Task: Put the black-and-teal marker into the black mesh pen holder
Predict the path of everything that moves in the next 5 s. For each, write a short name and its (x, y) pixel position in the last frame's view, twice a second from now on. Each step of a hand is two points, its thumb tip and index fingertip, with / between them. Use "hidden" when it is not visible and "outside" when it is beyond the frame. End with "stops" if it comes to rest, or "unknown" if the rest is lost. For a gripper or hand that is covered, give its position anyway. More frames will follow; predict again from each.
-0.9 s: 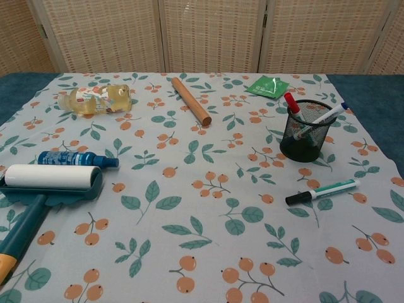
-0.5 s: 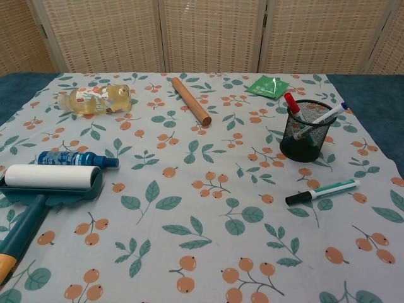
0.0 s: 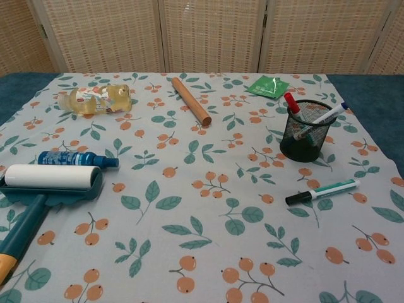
black-and-teal marker: (323, 192) (323, 192) (323, 192) (323, 192) (323, 192) (325, 191) (310, 153) (314, 60) (314, 61) (303, 89) (305, 117)
five-fingered robot hand: outside (377, 199)/(347, 168) (330, 205)/(309, 180) (315, 202)/(300, 182) (313, 203)/(302, 188) (314, 203)/(307, 190) (307, 163)/(306, 149) (307, 57)/(317, 42) (306, 56)/(318, 43) (300, 76)/(314, 54) (324, 81)/(343, 17)

